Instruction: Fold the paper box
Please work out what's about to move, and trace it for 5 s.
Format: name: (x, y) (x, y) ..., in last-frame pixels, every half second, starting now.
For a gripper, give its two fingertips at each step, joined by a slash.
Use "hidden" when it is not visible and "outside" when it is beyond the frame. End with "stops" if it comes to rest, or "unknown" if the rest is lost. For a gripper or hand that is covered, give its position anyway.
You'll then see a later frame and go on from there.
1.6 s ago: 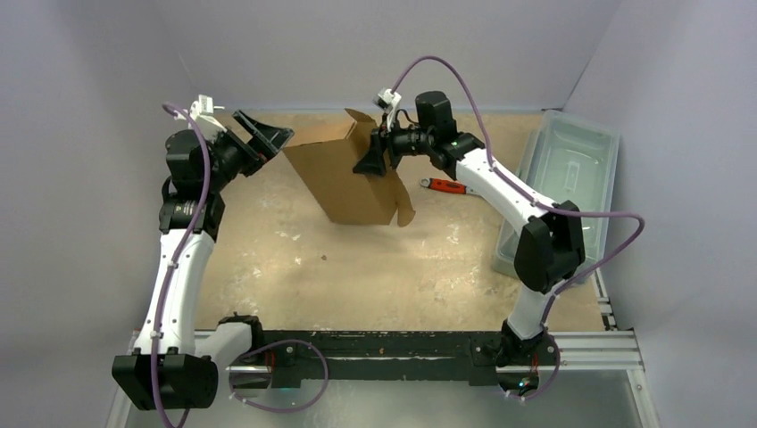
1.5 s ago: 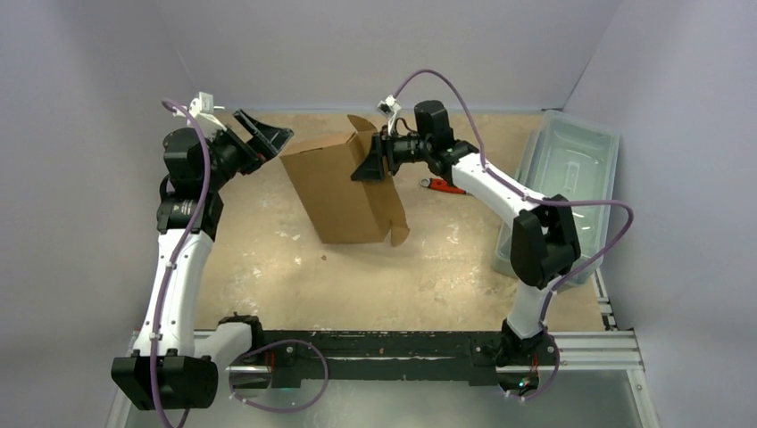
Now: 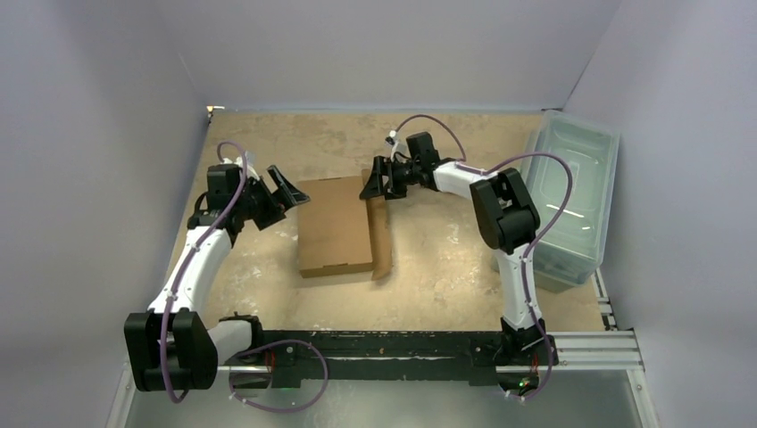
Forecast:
robot's left gripper: (286, 213)/(308, 197) (287, 227)/(312, 215) (295, 233)/(320, 227) (299, 242)/(321, 233) (296, 241)/(317, 229) (288, 236)/(311, 220) (291, 246)/(312, 230) stops
robot's right gripper: (362, 196)/(378, 198) (390, 201)/(404, 184) (411, 284)/(398, 256) (394, 265)/(390, 249) (362, 217)/(362, 216) (399, 250)/(390, 224) (385, 263)/(378, 249) (380, 253)/(378, 246) (380, 249)/(379, 245) stops

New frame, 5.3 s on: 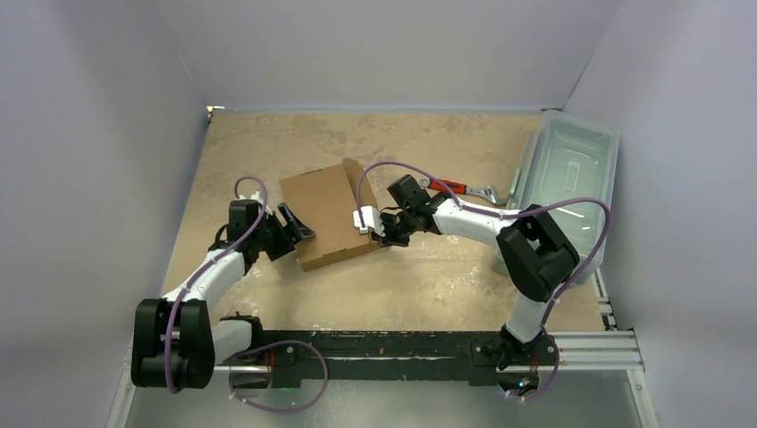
robot's left gripper: (295, 246)/(313, 233) (296, 245)/(313, 232) (296, 244)/(313, 232) (296, 244)/(312, 232) (295, 246)/(315, 232) (288, 219)/(302, 211) (273, 215)/(279, 212) (279, 202)/(283, 200) (301, 188)/(305, 186) (307, 152)/(318, 150) (265, 174)/(288, 163)
robot's right gripper: (380, 245)/(380, 245) (377, 245)/(377, 245) (376, 245)/(376, 245) (372, 246)/(372, 245) (371, 250)/(370, 233) (374, 213)/(374, 212) (367, 194)/(367, 194) (356, 207)/(356, 207) (372, 222)/(372, 222) (400, 177)/(408, 170) (393, 174)/(401, 168)

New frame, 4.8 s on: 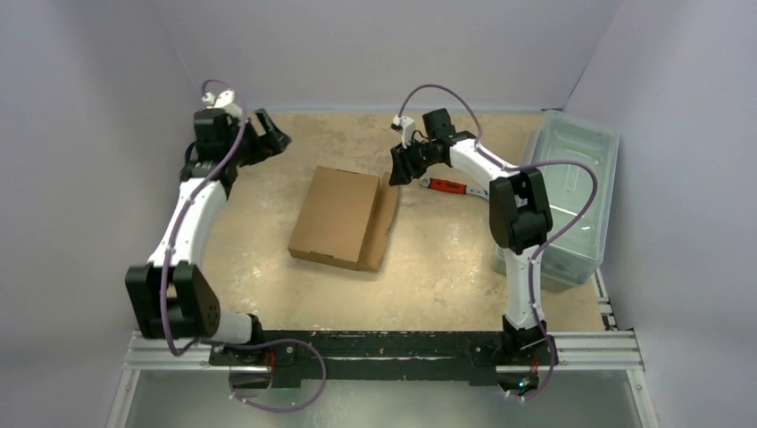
robot's left gripper: (265, 149)/(291, 140) (278, 215)/(282, 212) (284, 256)/(285, 255) (296, 251)/(297, 250) (296, 217)/(297, 216) (276, 202)/(285, 197) (288, 185)/(302, 179) (299, 176)/(311, 172) (295, 204)/(307, 200) (261, 176)/(289, 166) (264, 196)/(285, 181)
robot's right gripper: (391, 182)/(399, 176) (396, 168)/(401, 164) (376, 163)/(377, 162) (385, 186)/(386, 185) (395, 198)/(396, 197) (408, 199)/(415, 190) (407, 221)/(408, 220) (411, 225)/(411, 225) (393, 212)/(393, 212) (413, 206)/(417, 199) (411, 244)/(419, 231)

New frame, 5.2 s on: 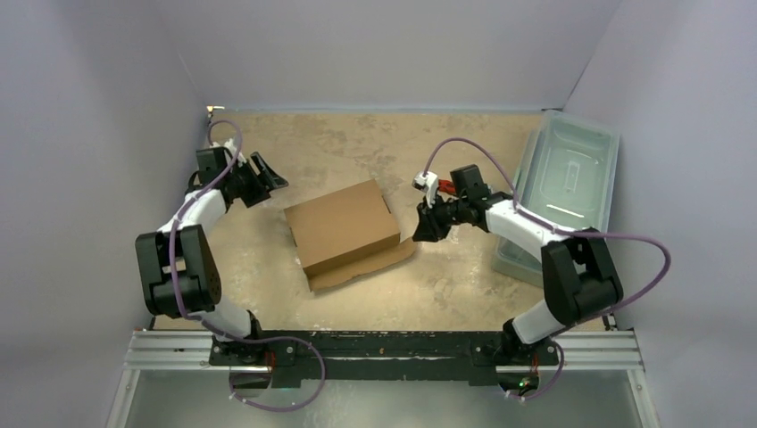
brown cardboard box: (345, 233) (339, 228) (332, 228) (332, 228) (332, 228) (332, 228) (331, 229) stops
robot's left gripper: (271, 194)/(286, 183) (282, 195)/(288, 190) (284, 219)/(291, 214) (257, 202)/(279, 188) (266, 192)/(286, 178) (284, 200)/(304, 188) (290, 197)/(313, 190) (292, 197)/(315, 192) (292, 202)/(315, 196) stops
robot's right gripper: (412, 238)/(414, 235) (394, 228)/(395, 227) (384, 201)/(385, 200) (396, 206)/(403, 199) (395, 209)/(404, 204) (392, 207)/(398, 205) (391, 204)/(396, 202) (383, 212)/(386, 210) (384, 209)/(387, 207) (384, 209)/(385, 208) (387, 213)/(387, 213)

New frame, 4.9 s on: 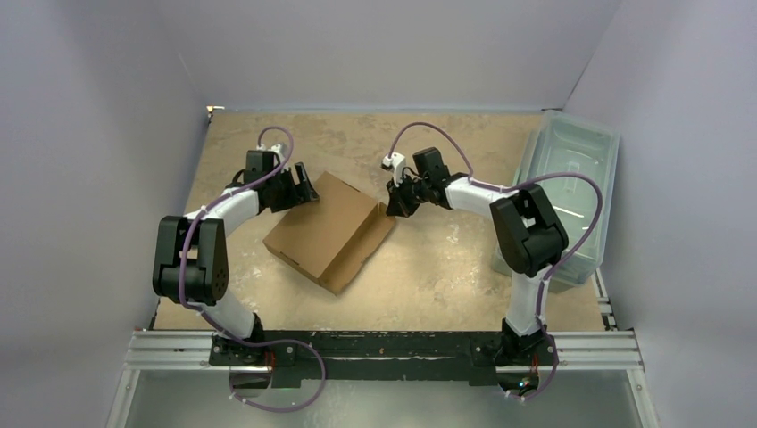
robot's left gripper: (294, 204)/(317, 197) (295, 204)/(318, 197) (297, 204)/(319, 197) (298, 203)/(320, 197) (298, 203)/(320, 197) (301, 202)/(322, 197) (304, 202)/(326, 198) (303, 201)/(327, 195) (276, 182)/(303, 173) (272, 199)/(294, 189) (294, 212)/(310, 206)
robot's right gripper: (386, 213)/(387, 213) (386, 215)/(387, 215) (386, 216)/(386, 215) (384, 216)/(385, 216) (384, 216)/(384, 216) (384, 214)/(384, 214) (382, 212)/(382, 211) (380, 207)/(385, 200) (391, 210)/(397, 203) (398, 234)/(398, 234) (379, 221)/(379, 221)

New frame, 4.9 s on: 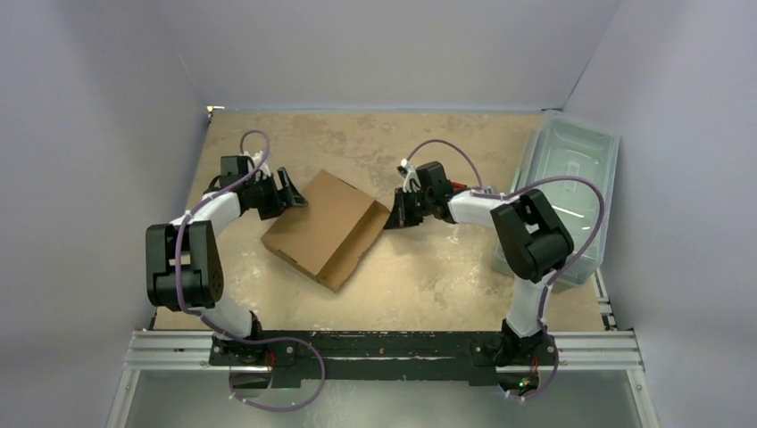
brown cardboard box: (325, 229) (337, 221) (339, 221) stops
robot's left gripper: (289, 211)/(307, 203) (307, 211)/(322, 206) (293, 207)/(313, 197) (304, 238)/(310, 234) (303, 241)/(314, 233) (299, 244)/(317, 232) (309, 249)/(315, 244) (307, 251)/(321, 241) (317, 260)/(323, 256) (311, 259)/(325, 251) (284, 215)/(304, 200)
robot's right gripper: (385, 227)/(385, 227) (380, 204)/(380, 204) (394, 231)/(394, 231) (372, 263)/(372, 263) (379, 245)/(379, 245) (388, 235)/(389, 235) (380, 255)/(380, 255) (397, 236)/(398, 235) (386, 249)/(386, 248) (395, 232)/(395, 232) (390, 154)/(391, 154)

